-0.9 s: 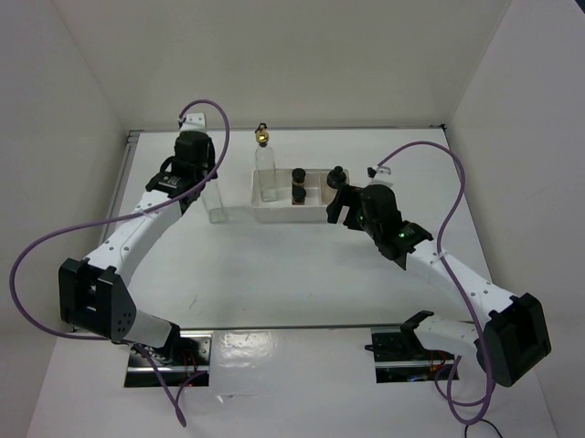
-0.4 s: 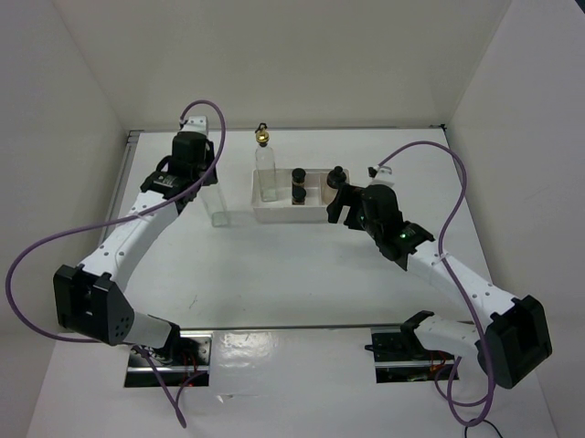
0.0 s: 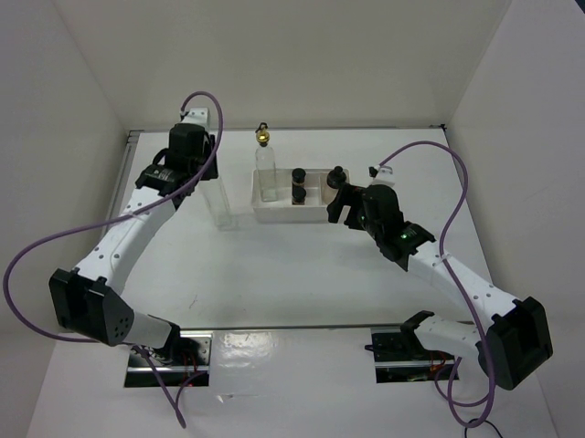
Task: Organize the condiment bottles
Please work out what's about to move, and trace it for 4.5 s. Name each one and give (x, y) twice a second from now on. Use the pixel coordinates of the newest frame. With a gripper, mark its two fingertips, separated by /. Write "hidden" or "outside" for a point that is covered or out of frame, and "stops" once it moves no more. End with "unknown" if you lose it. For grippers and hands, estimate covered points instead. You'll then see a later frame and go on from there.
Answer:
clear glass bottle: (216, 196) (229, 175) (254, 172) (260, 172) (264, 177) (263, 184) stops
robot's left gripper: (200, 164)/(213, 164) (213, 136)/(227, 137) (244, 136)/(258, 138) (249, 134)/(262, 135) (256, 141)/(269, 142) (253, 161)/(266, 162) (253, 163)/(266, 163) (243, 164)/(272, 163) (238, 157)/(271, 156) (224, 158)/(258, 162)
robot's right gripper: (329, 206)/(358, 211) (329, 206)/(358, 211) (331, 205)/(359, 211) (333, 203)/(362, 208) (333, 203)/(362, 208) (341, 196)/(370, 201) (343, 195)/(372, 200) (338, 197)/(368, 199) (336, 196)/(366, 194) (333, 190)/(364, 186)

